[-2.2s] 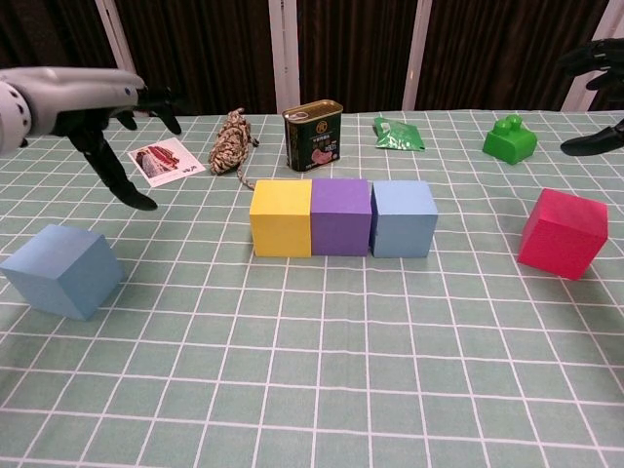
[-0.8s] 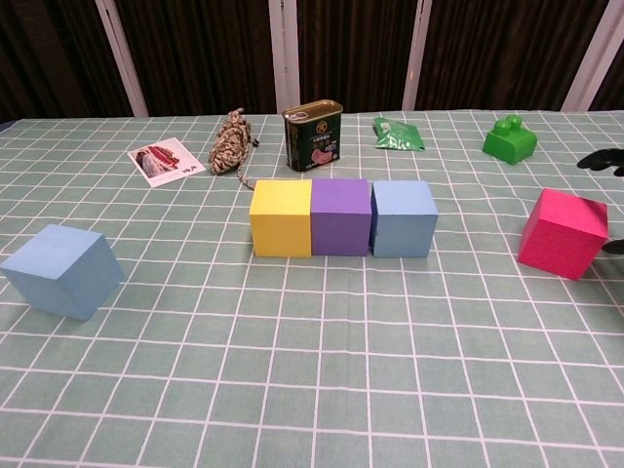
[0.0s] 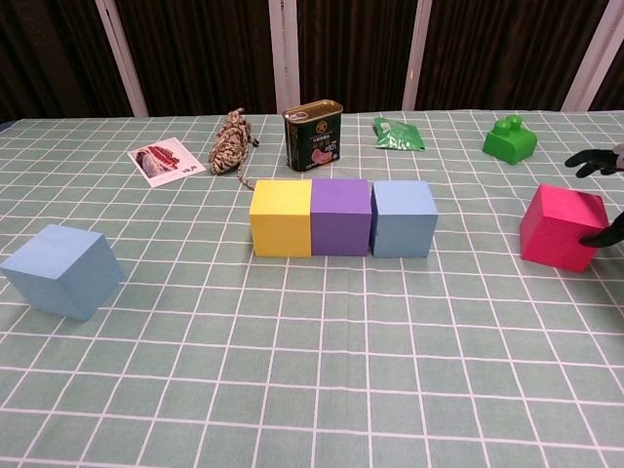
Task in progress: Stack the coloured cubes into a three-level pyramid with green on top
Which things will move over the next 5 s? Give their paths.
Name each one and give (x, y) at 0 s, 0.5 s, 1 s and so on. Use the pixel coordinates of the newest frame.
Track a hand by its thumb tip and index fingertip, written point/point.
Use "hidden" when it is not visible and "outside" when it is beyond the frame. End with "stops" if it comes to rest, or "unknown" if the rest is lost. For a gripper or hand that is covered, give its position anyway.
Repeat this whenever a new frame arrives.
red cube: (564, 227) (564, 225) (563, 225) (560, 212) (536, 165) (468, 133) (400, 140) (384, 153) (378, 162) (369, 164) (369, 163)
right robot hand: (581, 241)/(565, 164) (576, 237)/(563, 161) (565, 238)/(553, 161) (561, 218)/(551, 138) (539, 172)/(524, 85) (470, 141)/(445, 49) (399, 146)/(373, 57) (379, 158)/(357, 75) (372, 166)/(355, 86) (363, 167)/(350, 89) (362, 167)/(349, 89)

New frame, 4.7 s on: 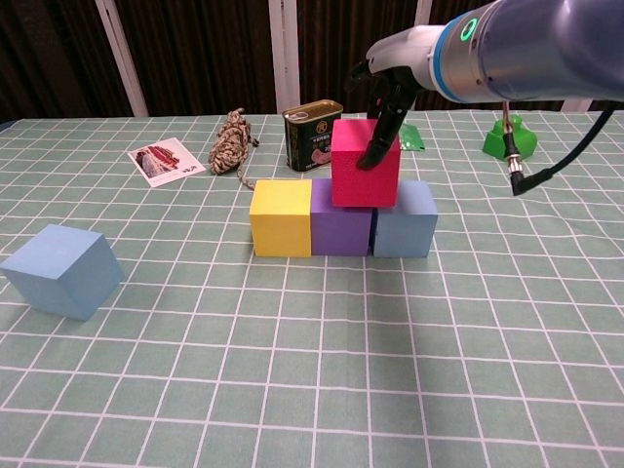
red cube: (365, 163) (371, 164) (369, 167) (374, 163) (375, 165) (378, 169) stops
right robot hand: (359, 166)/(346, 88) (365, 168)/(351, 90) (363, 171)/(346, 93) (368, 167)/(351, 89) (370, 169)/(352, 91) (373, 173)/(354, 96) (376, 177)/(356, 100) (379, 181)/(358, 107) (390, 187)/(363, 114) (473, 178)/(444, 97) outside

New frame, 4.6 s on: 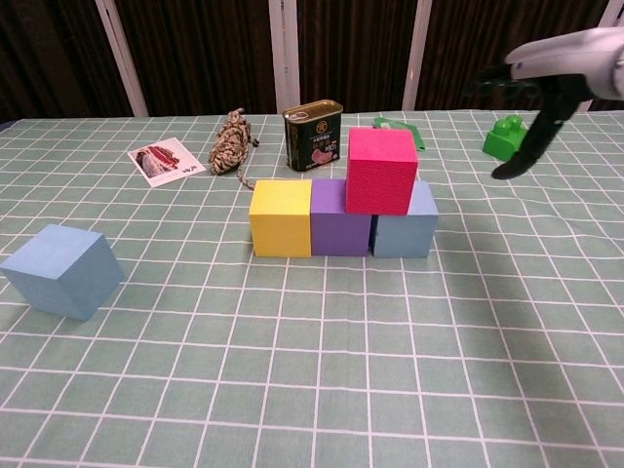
light blue cube: (63, 271) (63, 271) (63, 271) (63, 271) (63, 271) (63, 271) (65, 269) (71, 259) (109, 208) (183, 163) (250, 139)
left robot hand: outside outside (45, 232)/(102, 126) (34, 240)/(95, 137) (24, 259)/(97, 160) (24, 277)/(106, 181) (31, 287)/(113, 195) (43, 271)/(111, 187) (86, 216)/(138, 133) (167, 167)/(211, 90) (241, 139)/(277, 71)

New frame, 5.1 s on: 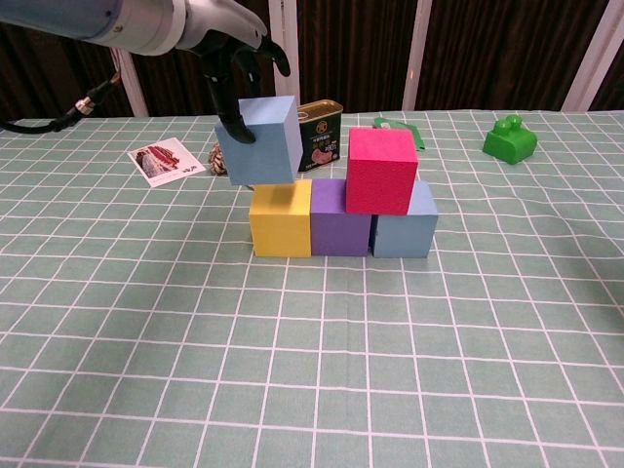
light blue cube: (260, 140) (278, 153) (292, 160) (303, 166) (305, 166) (313, 168) stops
left robot hand: (253, 140)/(288, 74) (273, 152)/(306, 88) (290, 160)/(321, 95) (300, 166)/(330, 101) (302, 167)/(331, 102) (310, 170)/(337, 105) (311, 171)/(337, 106) (308, 172)/(335, 107) (308, 173)/(335, 108) (305, 178)/(334, 109) (304, 178)/(334, 102)

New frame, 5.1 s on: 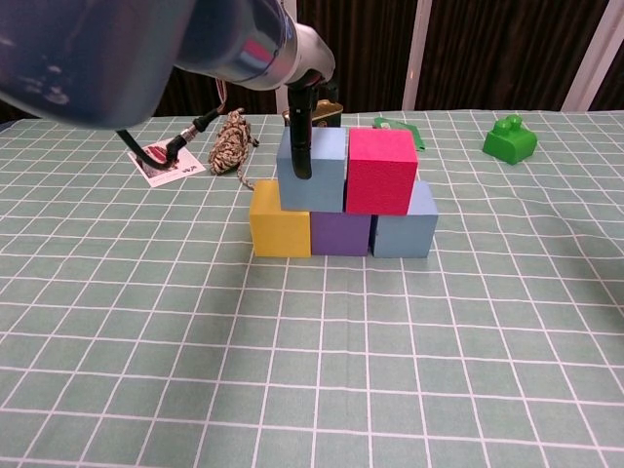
light green cube: hidden hidden hidden hidden hidden hidden hidden hidden hidden (622, 269) (614, 250)
left robot hand: (304, 177)/(334, 100) (298, 140)/(330, 53) (170, 112)/(200, 15) (18, 157)/(35, 35) outside outside outside outside outside outside outside
right robot hand: outside outside outside (622, 222)/(597, 136) (622, 241)/(592, 155) outside outside outside outside (622, 280)/(609, 193) (610, 260)/(585, 178)

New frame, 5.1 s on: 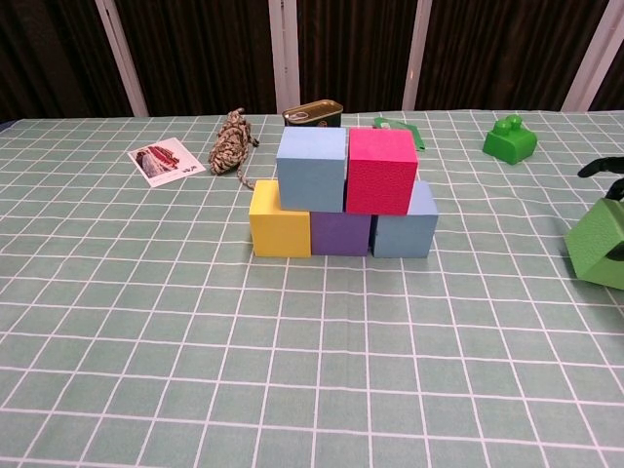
light green cube: (611, 245) (606, 244) (605, 245) (606, 245) (603, 228) (592, 115) (503, 71) (418, 67) (365, 90) (346, 97) (330, 104)
right robot hand: (606, 255)/(579, 175) (611, 260)/(580, 181) (622, 261)/(586, 183) (622, 252)/(590, 179) (621, 235)/(588, 158) (617, 120)/(588, 35) (519, 70)/(498, 2) (424, 63)/(408, 3) (367, 87)/(349, 12) (348, 91)/(342, 16) (331, 99)/(330, 22)

